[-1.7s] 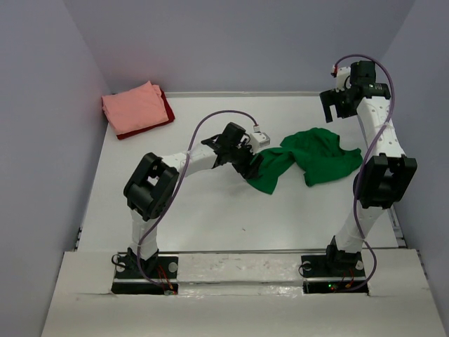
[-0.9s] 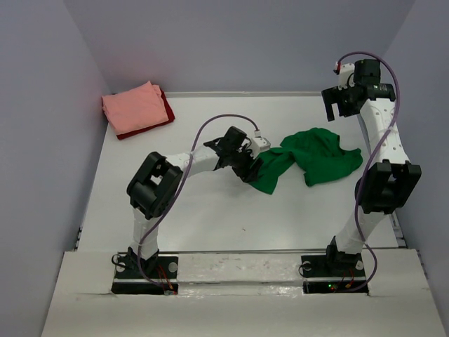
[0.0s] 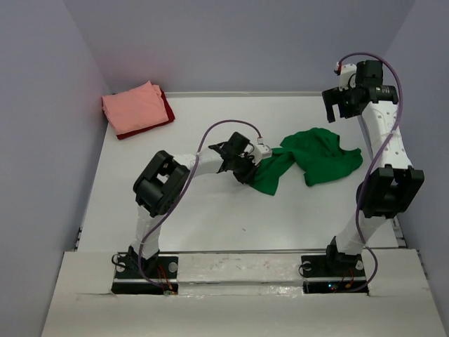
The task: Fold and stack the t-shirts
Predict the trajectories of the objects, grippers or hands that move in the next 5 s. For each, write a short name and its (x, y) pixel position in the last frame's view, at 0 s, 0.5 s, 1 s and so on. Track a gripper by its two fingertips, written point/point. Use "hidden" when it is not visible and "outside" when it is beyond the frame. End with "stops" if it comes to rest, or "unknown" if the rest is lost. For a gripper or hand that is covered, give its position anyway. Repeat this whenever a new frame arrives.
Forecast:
green t-shirt: (309, 159) (299, 158) (290, 158) (281, 157) (273, 158) (267, 158) stops
robot's left gripper: (254, 183)/(254, 183) (251, 168)/(251, 168) (225, 144)/(225, 144) (207, 138)/(207, 138) (197, 142)/(197, 142) (191, 147)/(191, 147) stops
robot's right gripper: (329, 118)/(353, 111) (327, 123)/(351, 116) (324, 128)/(347, 121) (315, 136)/(336, 129) (298, 164)/(314, 155) (282, 180)/(296, 169) (262, 169)/(273, 156) (254, 164)/(264, 149) (253, 166)/(261, 153) (256, 174)/(263, 162) (259, 168)/(260, 167)

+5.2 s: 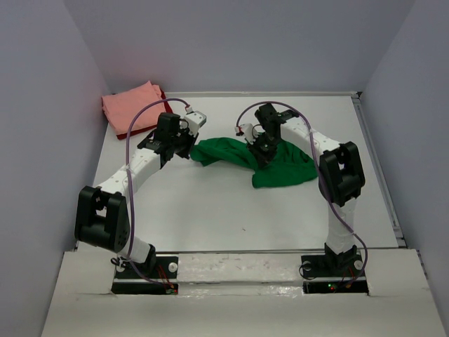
green t-shirt: (265, 160) (266, 159) (257, 146) (263, 136) (265, 131) (270, 138) (274, 142) (273, 148) (268, 152) (262, 158) (258, 159)
robot's left gripper: (193, 148)/(193, 148) (193, 147)/(193, 147) (188, 118)/(188, 118) (158, 105)/(158, 105) (152, 105)/(152, 105) (165, 132)/(165, 132) (177, 140)/(177, 140) (194, 165)/(194, 165) (199, 189)/(200, 192) (198, 178)/(204, 195) (198, 137)/(213, 151)
robot's right gripper: (260, 168)/(260, 167) (263, 162)/(263, 162) (295, 116)/(295, 116) (347, 102)/(347, 102) (353, 93)/(353, 93) (349, 96)/(349, 96) (345, 100)/(345, 100) (342, 104)/(342, 104) (342, 106)/(342, 106) (340, 109)/(340, 109) (331, 114)/(331, 114)

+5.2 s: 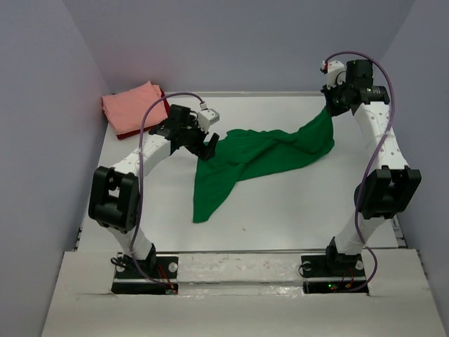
green t-shirt: (257, 159) (253, 161) (253, 161) (253, 161) (253, 161) (253, 161) (249, 157) (240, 146) (237, 145) (241, 153) (236, 155)
robot's left gripper: (200, 142)/(215, 155) (201, 142)/(216, 153) (204, 136)/(216, 146) (205, 136)/(217, 145) (208, 142)/(215, 148) (211, 145)/(211, 145) (210, 141)/(210, 141) (204, 105)/(204, 105) (201, 109)/(201, 109) (198, 183)/(198, 183) (195, 174)/(207, 186)
robot's right gripper: (328, 110)/(328, 110) (315, 123)/(315, 123) (314, 125)/(314, 125) stops

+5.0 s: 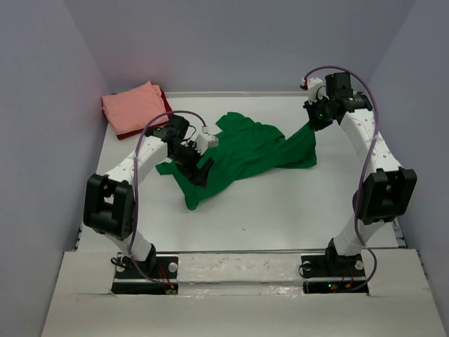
green t-shirt: (236, 155) (236, 155) (236, 155) (237, 152) (239, 147) (236, 144) (233, 141) stops
robot's left gripper: (195, 174)/(207, 186) (200, 139)/(216, 152) (203, 158)/(217, 170) (207, 162)/(219, 172) (208, 147)/(220, 156) (196, 134)/(210, 142) (193, 130)/(208, 138) (189, 141)/(205, 150) (185, 153)/(201, 160) (183, 157)/(198, 164) (191, 161)/(191, 161)
robot's right gripper: (310, 126)/(310, 126) (310, 126)/(310, 126) (310, 126)/(310, 126) (310, 128)/(310, 128) (311, 130)/(311, 130) (311, 130)/(311, 130) (309, 131)/(309, 131) (307, 136)/(307, 136) (306, 140)/(306, 140) stops

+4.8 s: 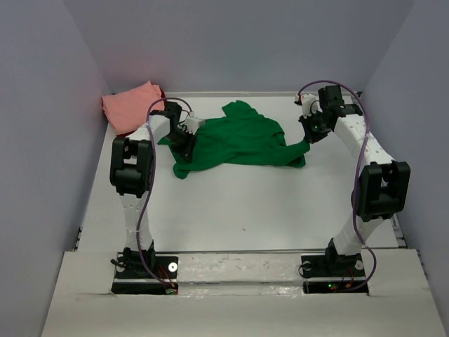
green t-shirt: (232, 141) (232, 140) (239, 140) (231, 148) (228, 152) (228, 152) (228, 152) (228, 152) (228, 152) (227, 151) (224, 147)
robot's left gripper: (191, 161)/(192, 161) (190, 154)/(190, 154) (201, 156)/(201, 156) (192, 191)/(192, 191) (195, 180)/(207, 198) (193, 158)/(208, 174) (189, 158)/(205, 168) (188, 164)/(204, 171) (190, 161)/(205, 167) (188, 157)/(205, 162) (176, 144)/(194, 150)

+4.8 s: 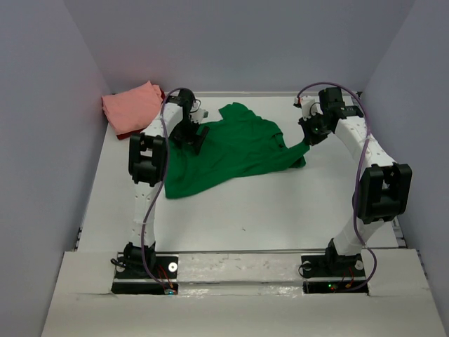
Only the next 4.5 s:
robot's left gripper: (181, 148)/(198, 154) (174, 138)/(191, 145) (171, 138)/(189, 144) (161, 118)/(183, 127) (166, 159)/(184, 168) (169, 162)/(186, 171) (169, 162)/(185, 170) (166, 163)/(181, 171) (168, 166)/(176, 169) (170, 168)/(176, 171)
robot's right gripper: (306, 143)/(306, 143) (305, 141)/(305, 141) (302, 138)/(302, 138) (298, 144)/(298, 144) (298, 145)/(298, 145) (298, 149)/(298, 149) stops

